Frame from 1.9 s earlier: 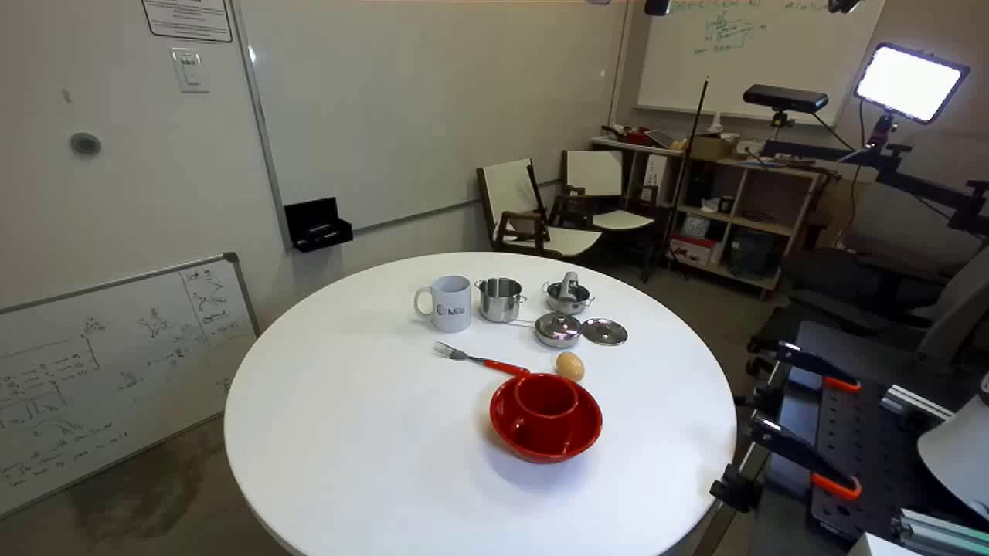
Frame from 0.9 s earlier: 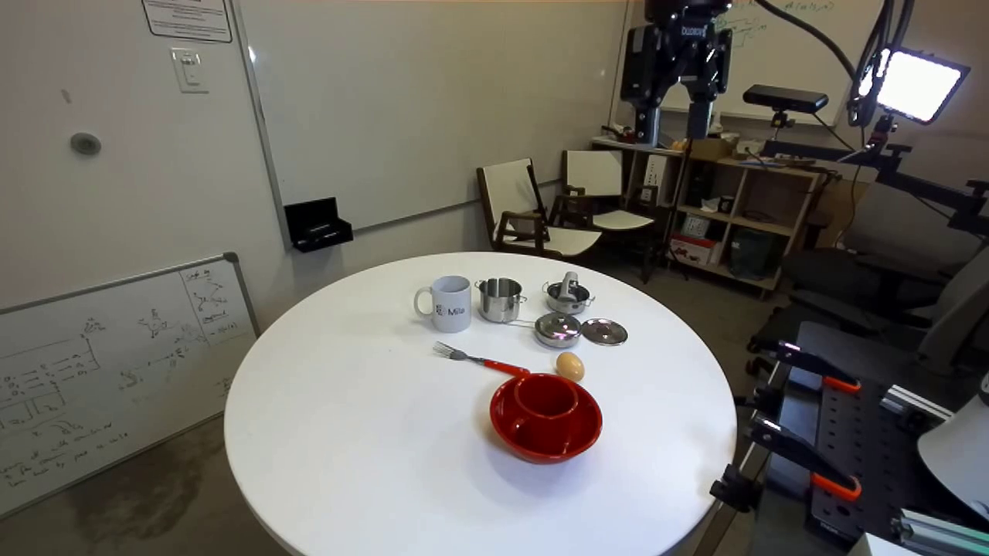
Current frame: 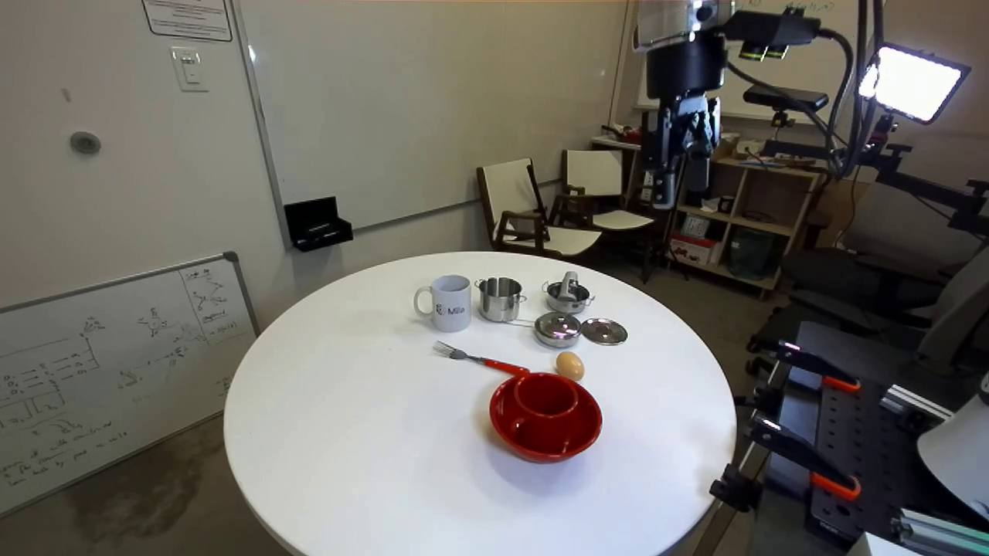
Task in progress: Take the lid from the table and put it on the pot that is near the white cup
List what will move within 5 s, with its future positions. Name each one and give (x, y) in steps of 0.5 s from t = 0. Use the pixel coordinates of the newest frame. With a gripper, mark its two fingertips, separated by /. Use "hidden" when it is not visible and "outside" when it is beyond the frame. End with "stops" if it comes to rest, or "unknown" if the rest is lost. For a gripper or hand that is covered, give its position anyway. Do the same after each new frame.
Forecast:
gripper: (694, 188)/(662, 206) (677, 245)/(666, 262) (664, 274)/(654, 290) (647, 278)/(637, 296) (644, 276)/(633, 294) (636, 292)/(623, 310) (633, 302)/(621, 320) (622, 304)/(609, 322) (619, 312)/(603, 329) (618, 317)/(602, 333) (613, 325)/(607, 330)

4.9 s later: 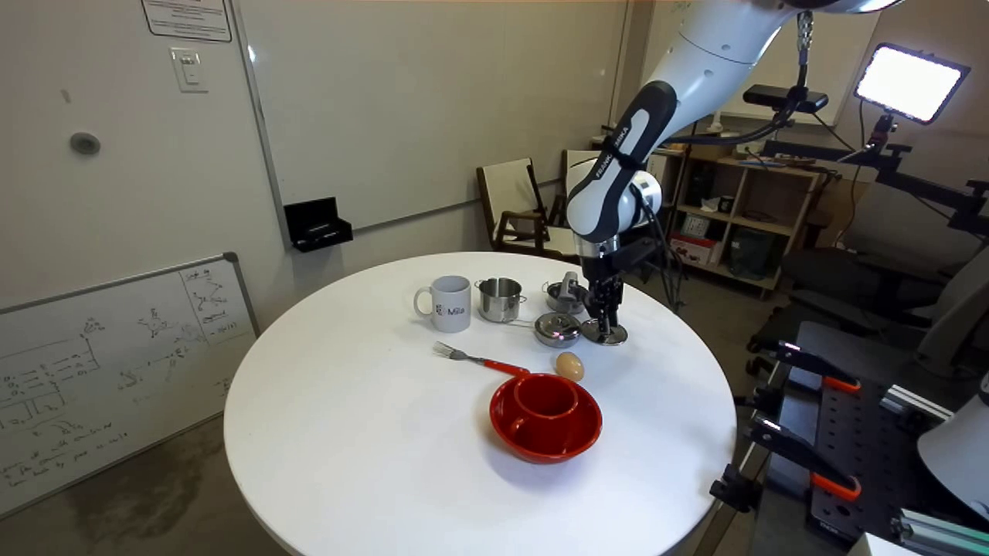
small steel lid: (604, 332) (606, 331) (601, 317) (596, 302) (587, 288) (554, 280) (524, 283) (511, 281) (509, 287) stops
gripper: (614, 324)/(606, 331) (611, 328)/(610, 328) (613, 320)/(613, 320) (621, 296)/(621, 296) (593, 285)/(593, 285) (560, 277)/(559, 278) (530, 279)/(530, 279) (517, 277)/(516, 278) (514, 282)/(514, 283) stops

